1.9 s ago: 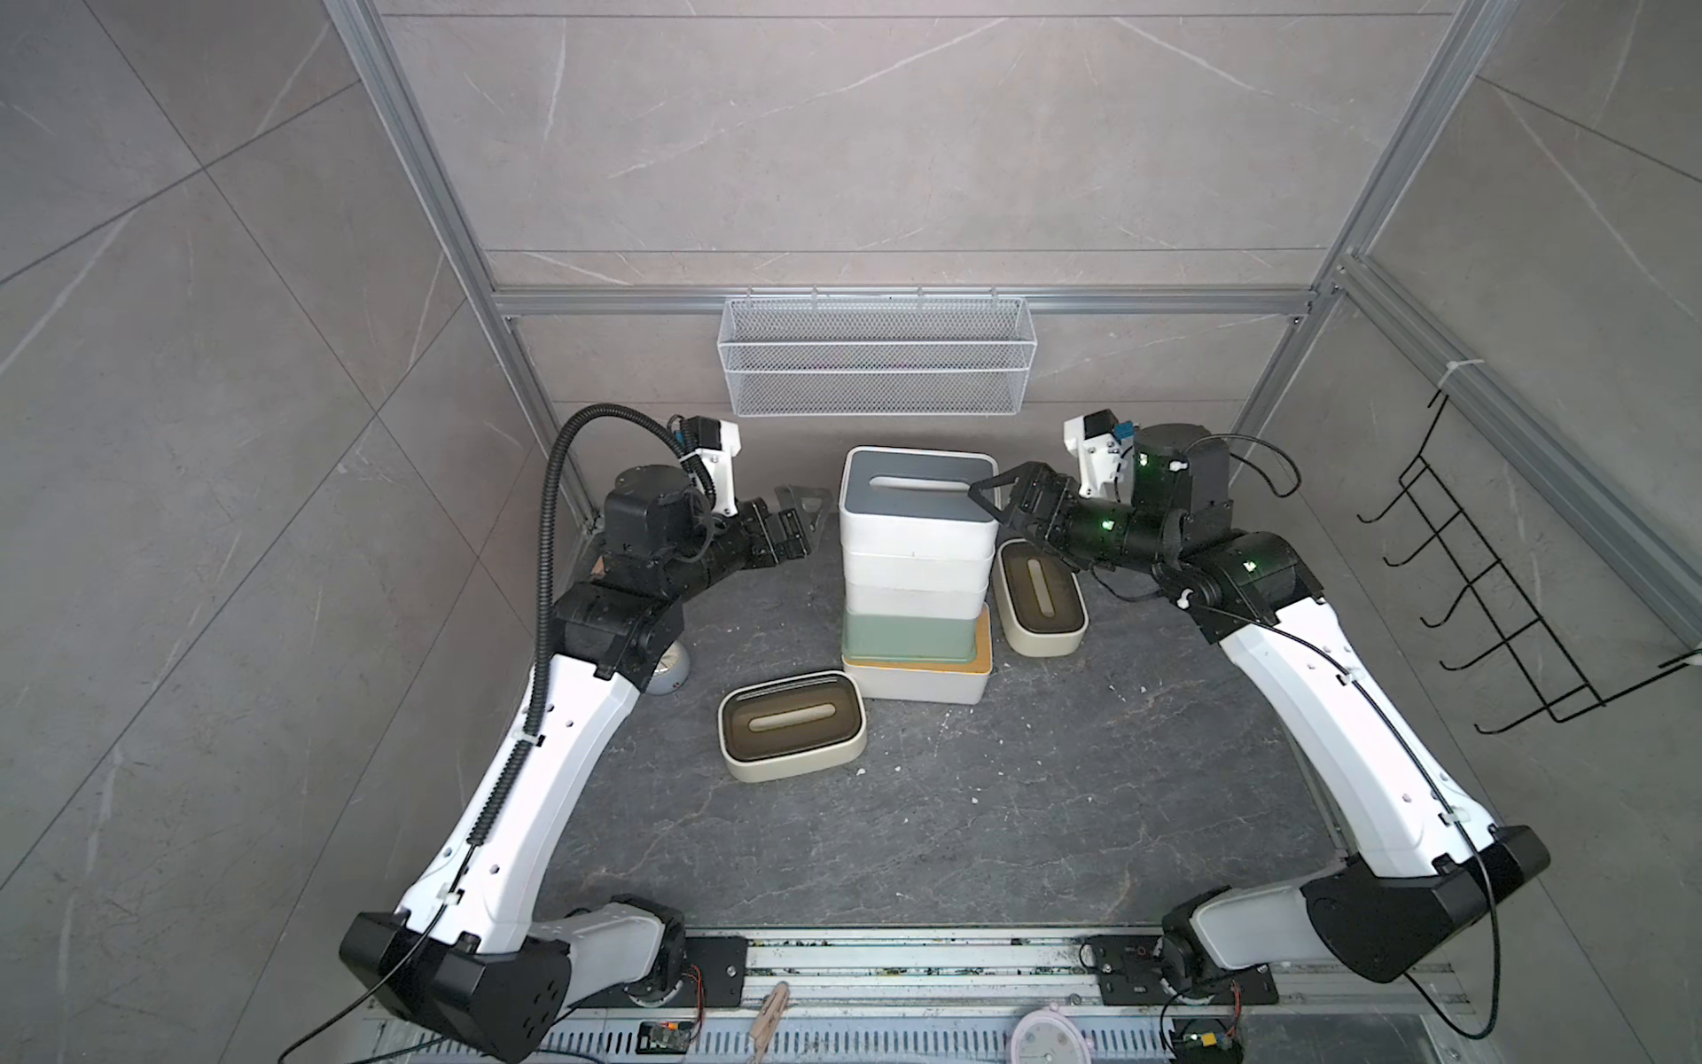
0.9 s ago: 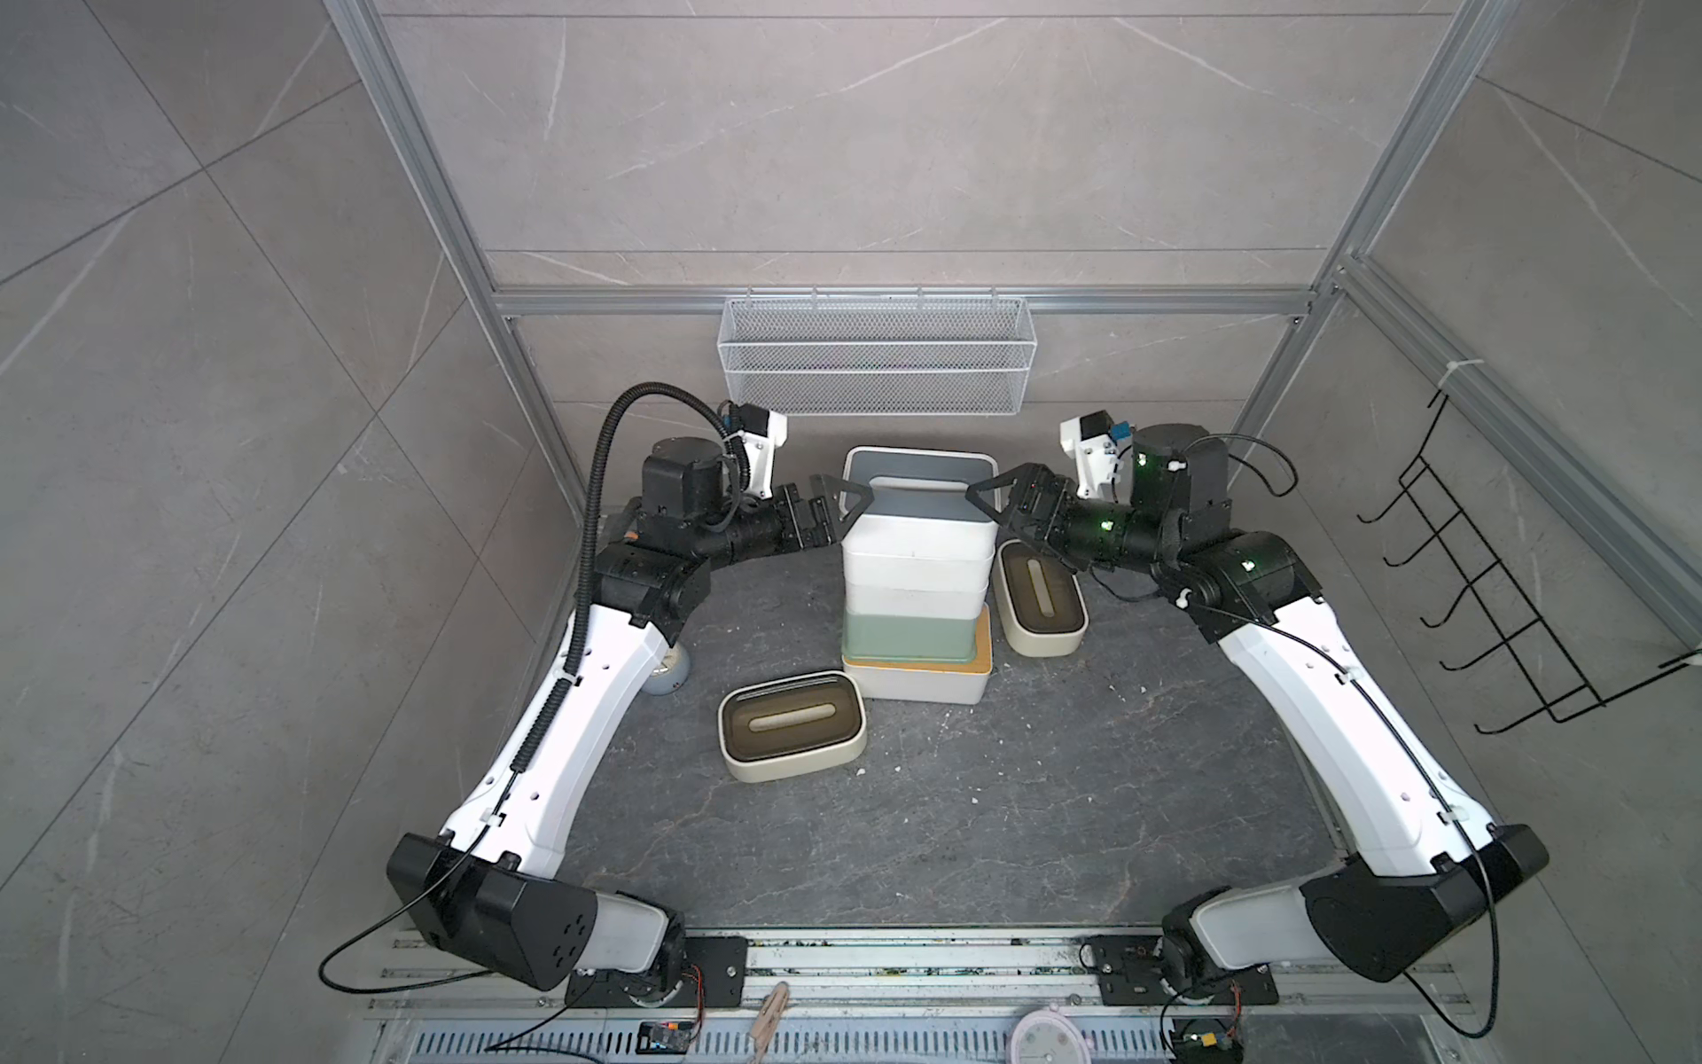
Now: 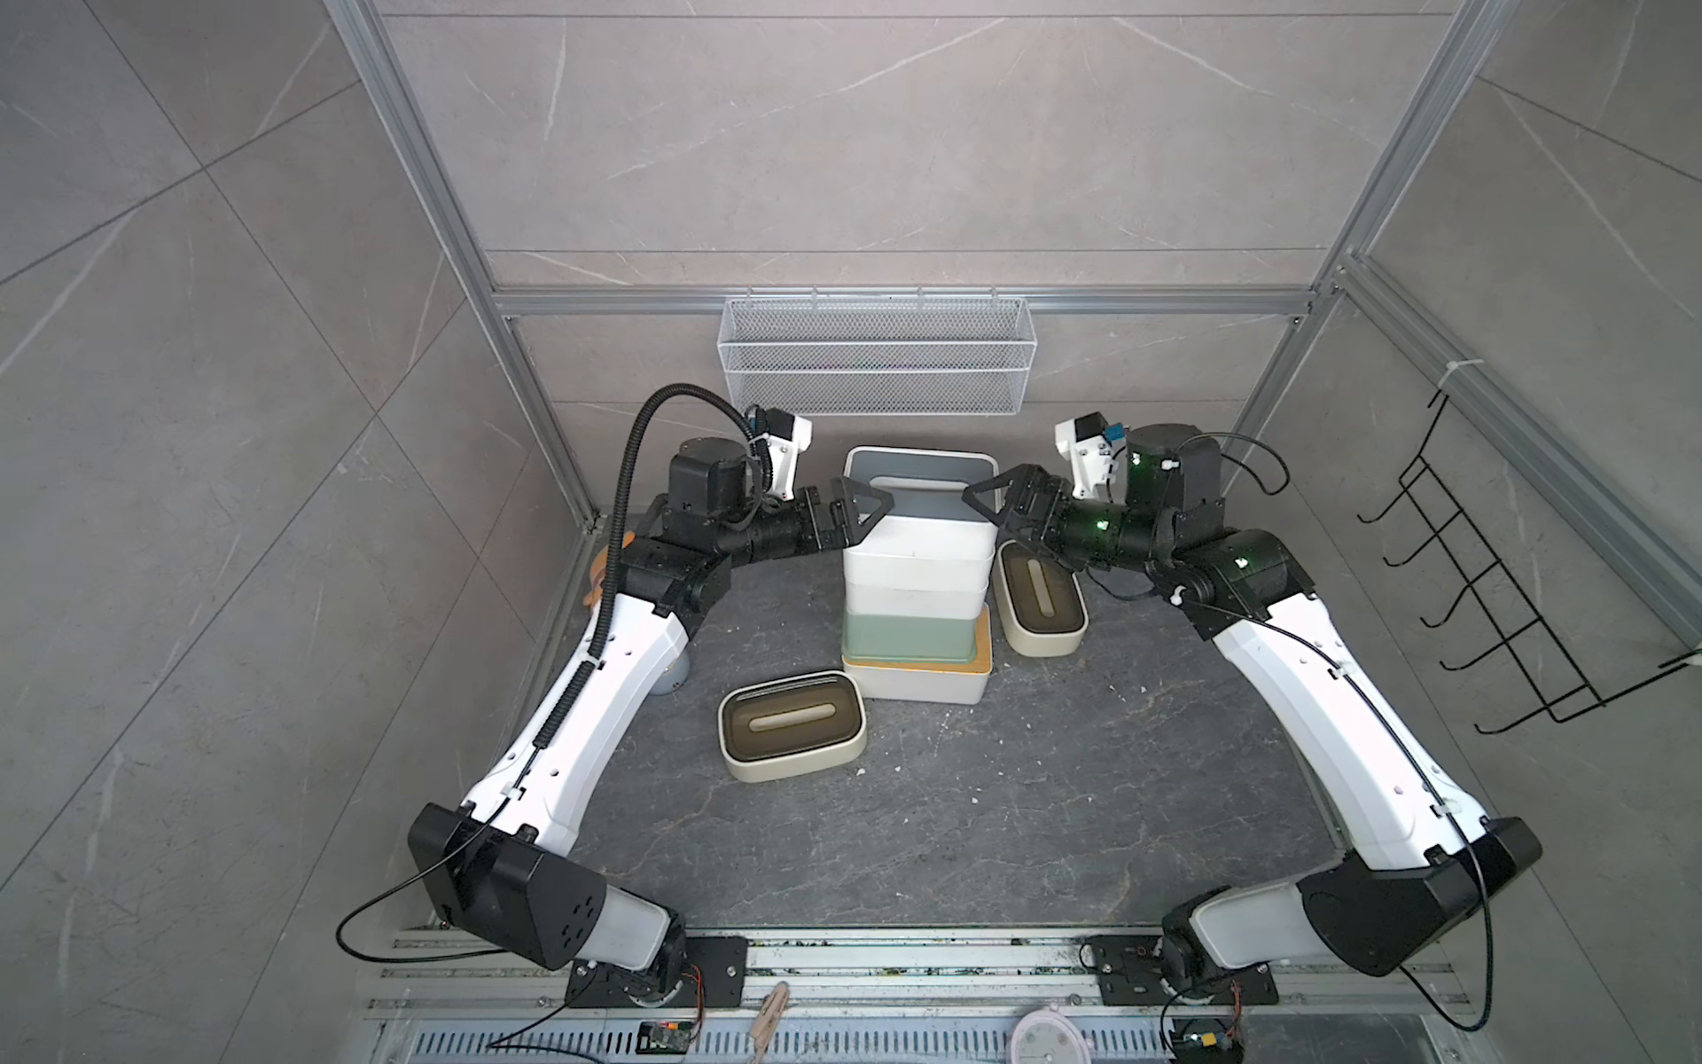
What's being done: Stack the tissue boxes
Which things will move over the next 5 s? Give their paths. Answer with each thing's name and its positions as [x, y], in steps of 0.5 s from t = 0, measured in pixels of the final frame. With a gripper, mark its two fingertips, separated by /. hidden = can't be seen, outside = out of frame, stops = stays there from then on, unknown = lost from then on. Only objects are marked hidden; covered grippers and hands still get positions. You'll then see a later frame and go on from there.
robot's left gripper: [842, 514]/[892, 503] [845, 515]/[894, 504] [837, 516]/[890, 503] [761, 601]/[827, 612] [769, 752]/[835, 756] [778, 737]/[843, 757] [782, 728]/[843, 755] stops
robot's right gripper: [965, 495]/[1008, 526] [967, 494]/[1010, 526] [968, 493]/[1011, 525] [999, 533]/[1044, 559] [1031, 653]/[1075, 671] [1050, 705]/[1095, 719] [1047, 714]/[1092, 728] [1051, 722]/[1095, 736] [1047, 728]/[1090, 745] stops

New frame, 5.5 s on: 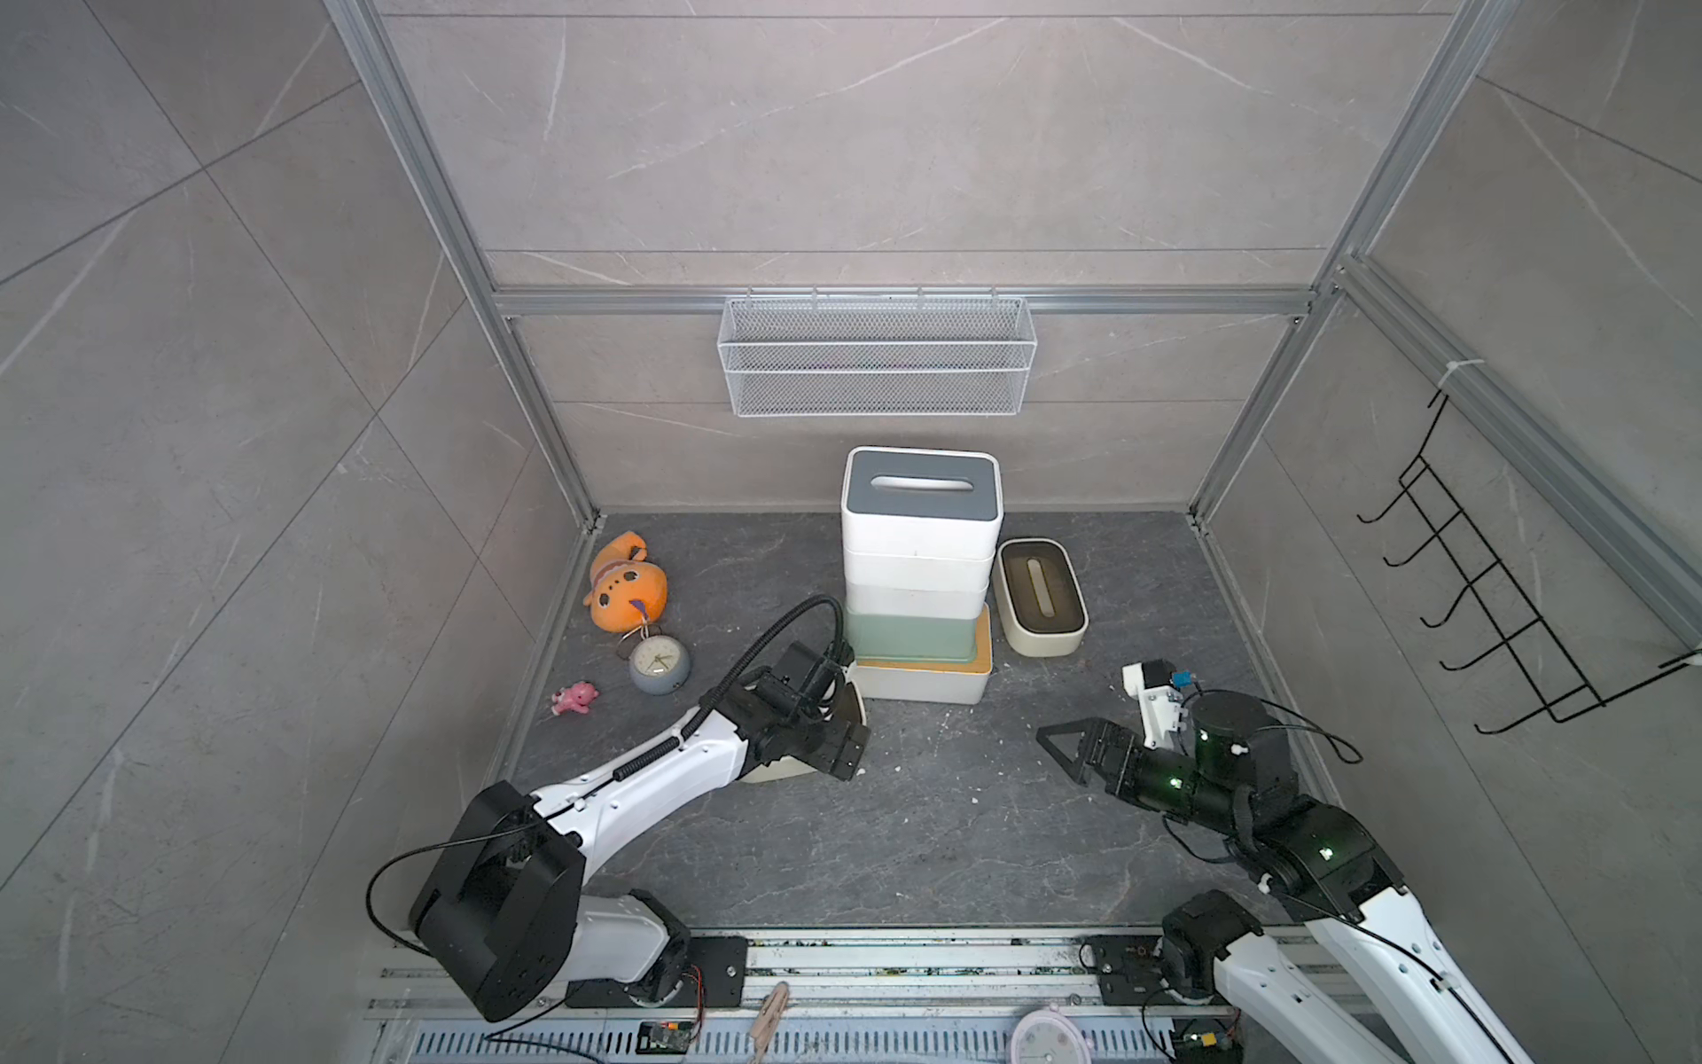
cream tissue box with brown lid: [792, 726] [792, 726] [792, 726] [795, 731] [802, 746] [818, 761] [832, 770] [832, 771] [855, 771] [886, 771] [902, 774]
robot's left gripper: [799, 720]/[859, 748] [788, 712]/[850, 735] [792, 718]/[854, 736] [798, 722]/[860, 733] [797, 736]/[860, 741] [821, 754]/[885, 767] [837, 747]/[893, 790] [843, 757]/[890, 808] [879, 755]/[923, 806] [935, 751]/[975, 807] [896, 770]/[930, 826]
robot's right gripper: [1038, 734]/[1081, 753] [1039, 738]/[1082, 756] [1040, 741]/[1082, 760] [1040, 742]/[1082, 760] [1038, 746]/[1080, 765] [1035, 748]/[1076, 768] [1030, 752]/[1066, 771] [1021, 757]/[1050, 778] stops

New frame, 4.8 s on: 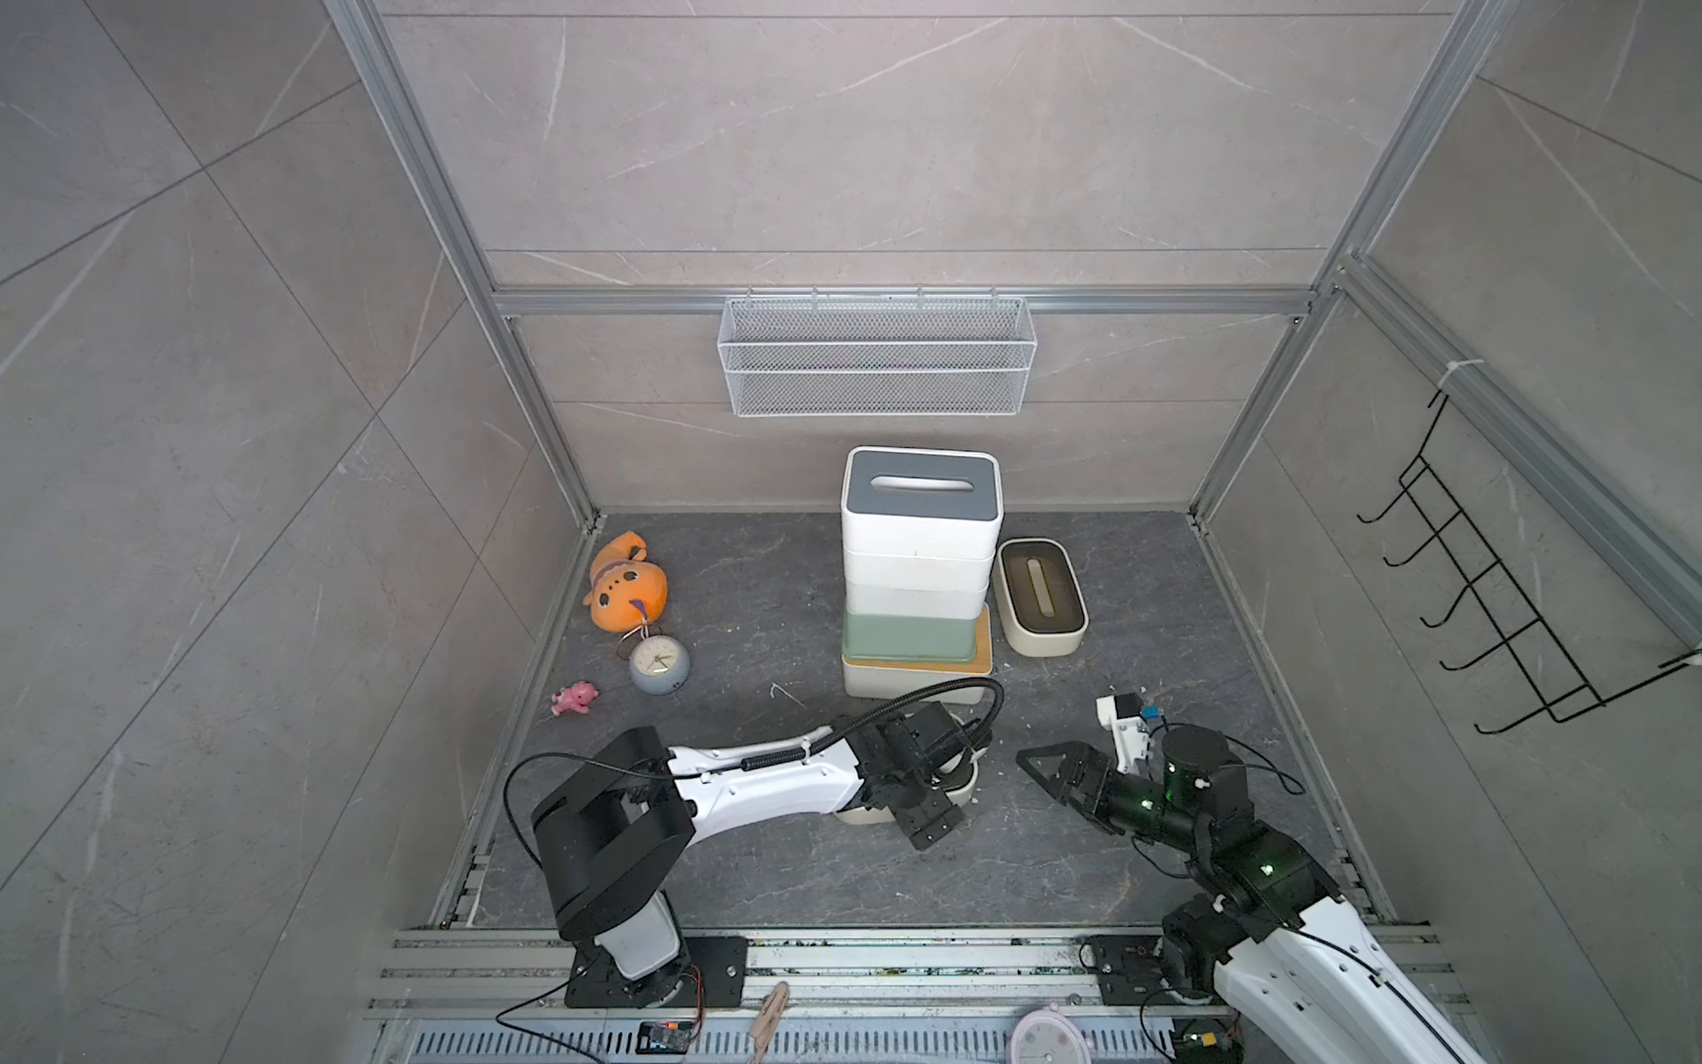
cream tissue box with brown lid: [902, 771] [902, 777] [899, 777] [903, 775] [916, 774] [929, 777] [937, 781] stops
robot's left gripper: [907, 764]/[944, 823] [890, 772]/[921, 823] [897, 778]/[919, 817] [905, 780]/[925, 814] [919, 777]/[939, 813] [936, 789]/[952, 827] stops
robot's right gripper: [1017, 757]/[1049, 781] [1013, 753]/[1045, 778] [1012, 751]/[1044, 777] [1009, 750]/[1042, 776] [998, 742]/[1031, 768] [976, 736]/[1003, 758] [952, 745]/[981, 765] stops

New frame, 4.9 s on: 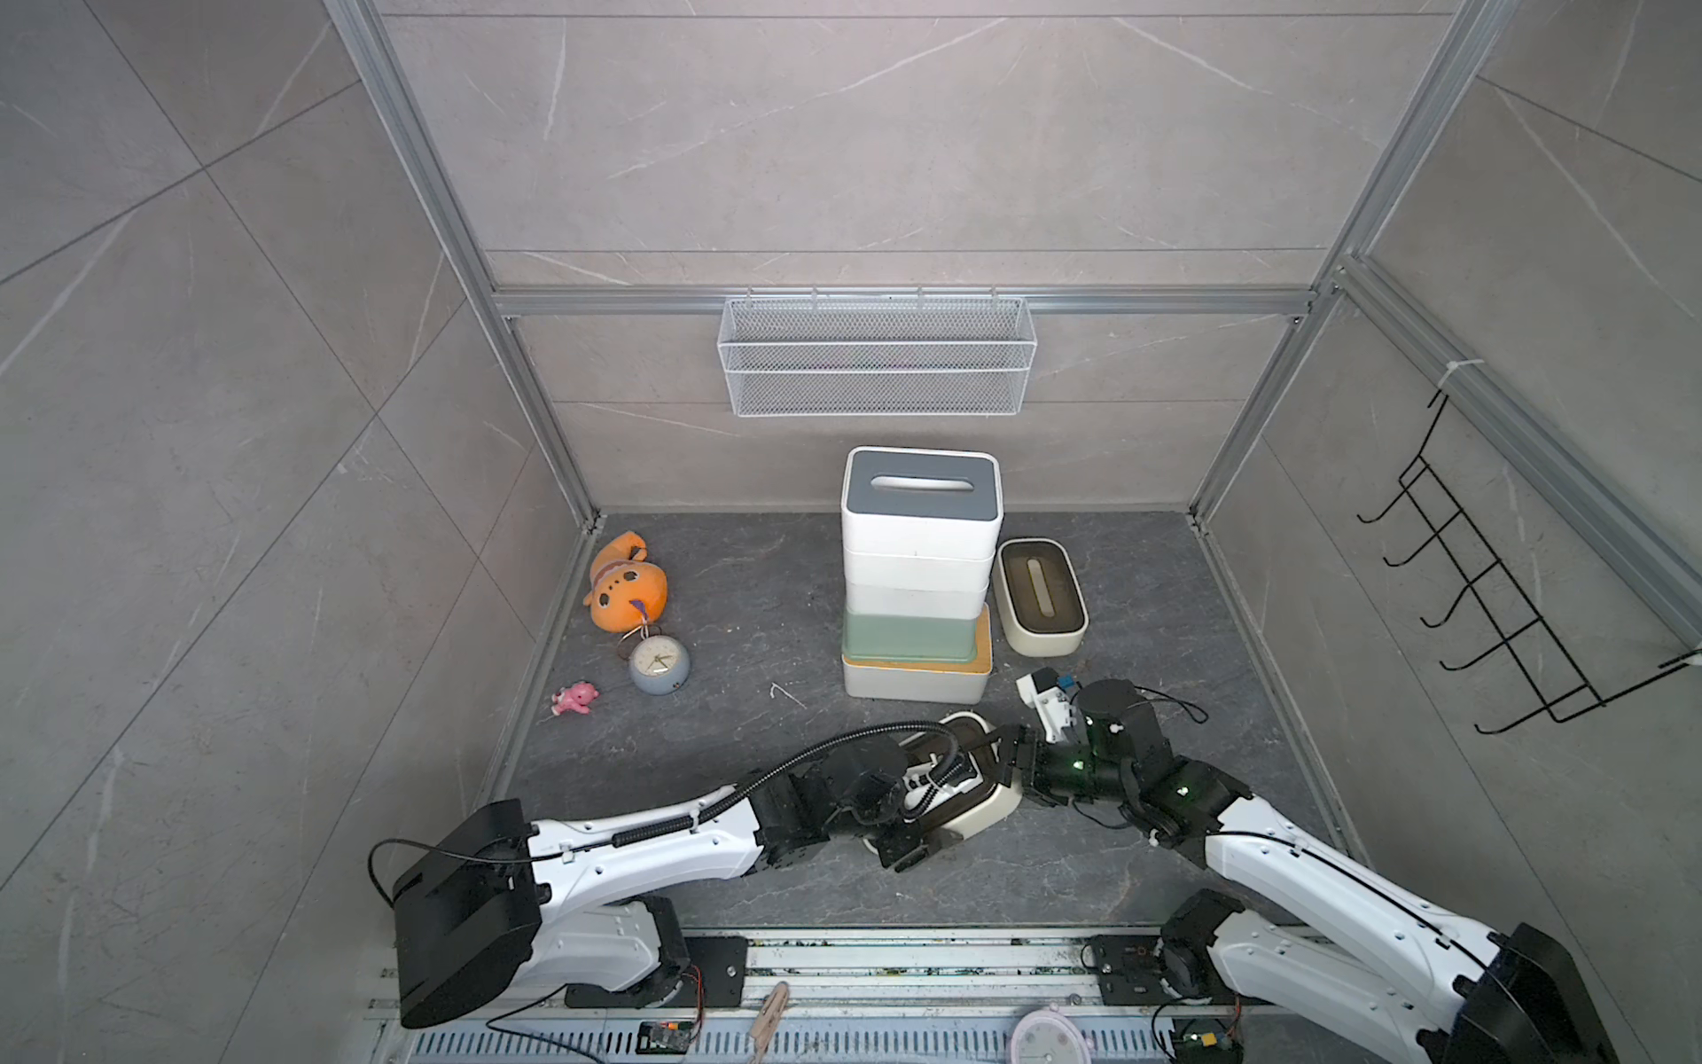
cream tissue box with brown lid: [941, 785] [949, 782] [952, 726] [929, 604] [907, 481] [925, 421] [931, 426] [923, 440] [933, 449] stops
robot's left gripper: [939, 786]/[959, 840] [911, 725]/[948, 794] [737, 695]/[810, 740] [760, 712]/[831, 758] [740, 648]/[803, 662] [731, 650]/[786, 668] [714, 660]/[773, 684] stops
robot's right gripper: [959, 754]/[986, 769] [967, 749]/[996, 764] [988, 697]/[1013, 711] [990, 561]/[1006, 579] [964, 451]/[983, 479] [977, 385]/[997, 425] [977, 390]/[994, 436] [974, 404]/[987, 453] [983, 415]/[992, 465] [978, 418]/[989, 482] [988, 424]/[1012, 482]

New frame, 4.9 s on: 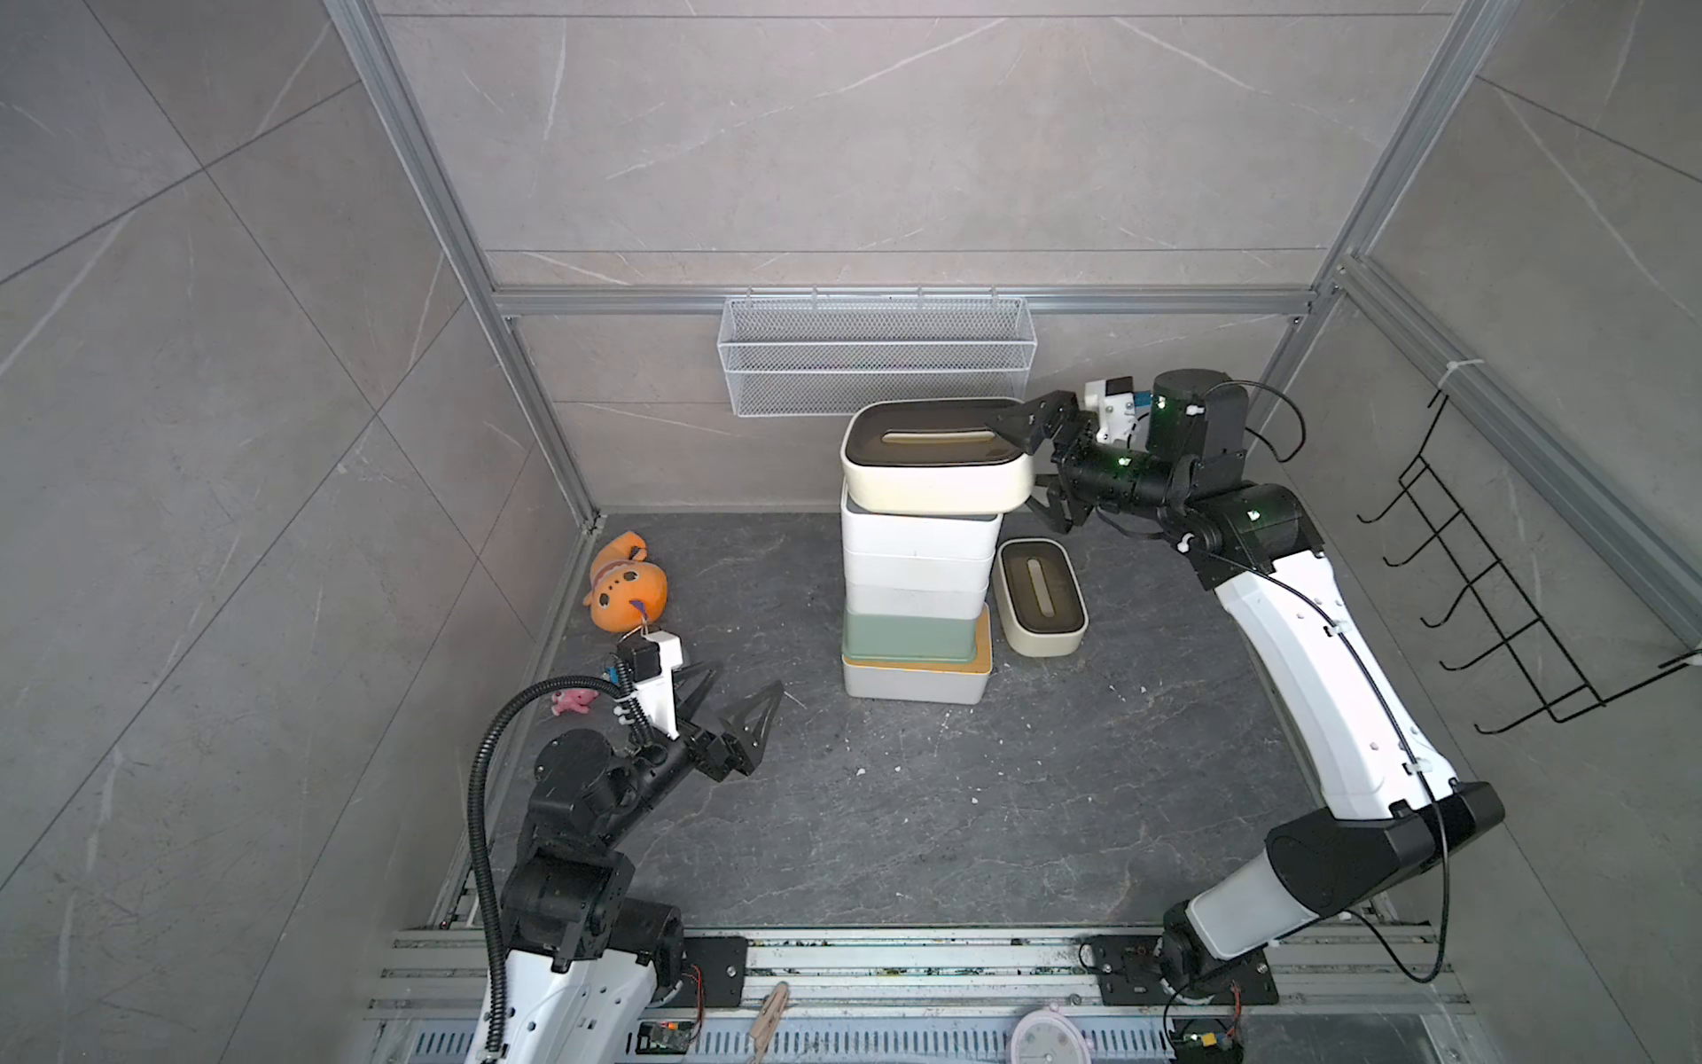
robot's left gripper: [723, 661]/[780, 683] [723, 661]/[780, 683] [717, 662]/[776, 680] [722, 606]/[780, 609] [782, 498]/[827, 485] [821, 465]/[864, 453] [785, 472]/[841, 461] [745, 626]/[804, 637] [749, 703]/[801, 725] stops
robot's right gripper: [988, 420]/[1010, 481] [980, 445]/[1012, 498] [993, 436]/[1031, 487] [1005, 410]/[1044, 457] [997, 409]/[1035, 454] [989, 414]/[1025, 459] [1043, 409]/[1082, 458] [1101, 533]/[1153, 574] [1058, 579]/[1111, 606] [1044, 583]/[1099, 604] [1042, 595]/[1089, 612]

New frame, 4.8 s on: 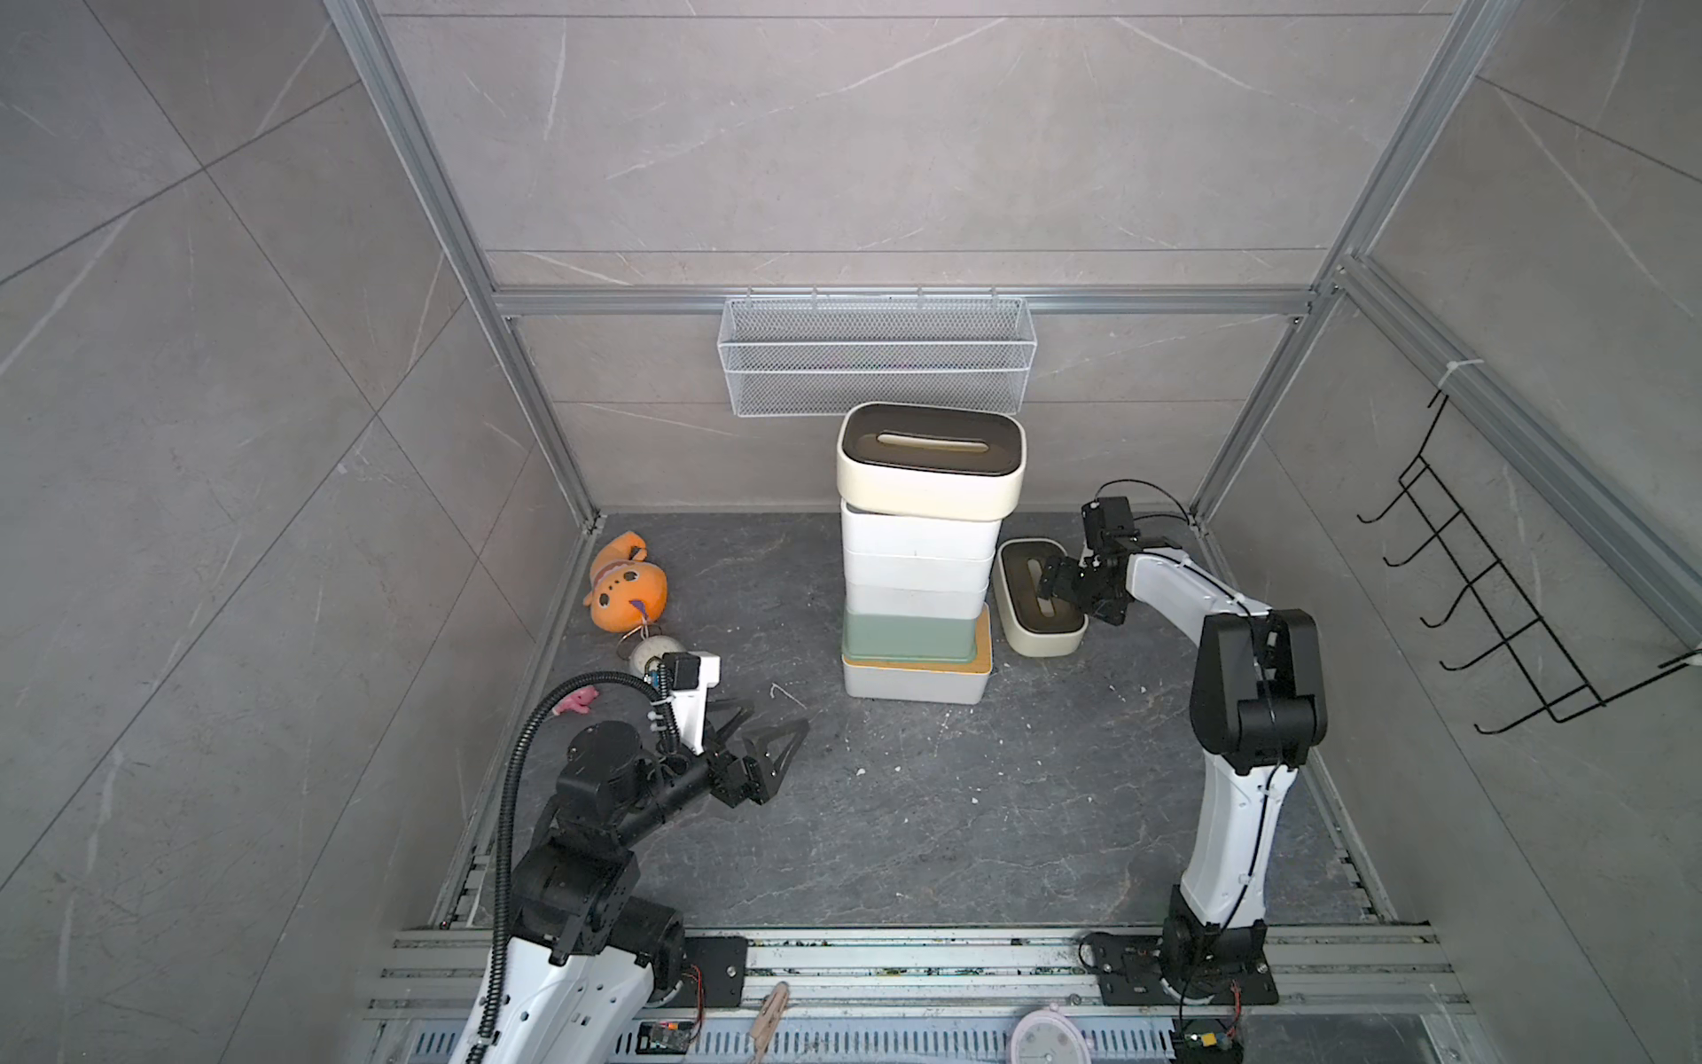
cream tissue box with brown lid: [1040, 598] [1044, 598] [1054, 605] [1056, 606] [1060, 603] [1061, 600] [1071, 600] [1095, 617] [1112, 648] [1076, 689] [1034, 708]
robot's right gripper: [1042, 590]/[1093, 608] [1044, 597]/[1086, 611] [1058, 613]/[1095, 629] [1065, 609]/[1102, 625] [1065, 607]/[1101, 621] [1064, 607]/[1098, 619] [1071, 618]/[1102, 630] [1106, 621]/[1138, 639] [1112, 668]/[1143, 685] [1080, 710]/[1110, 713] [1043, 721]/[1072, 714]

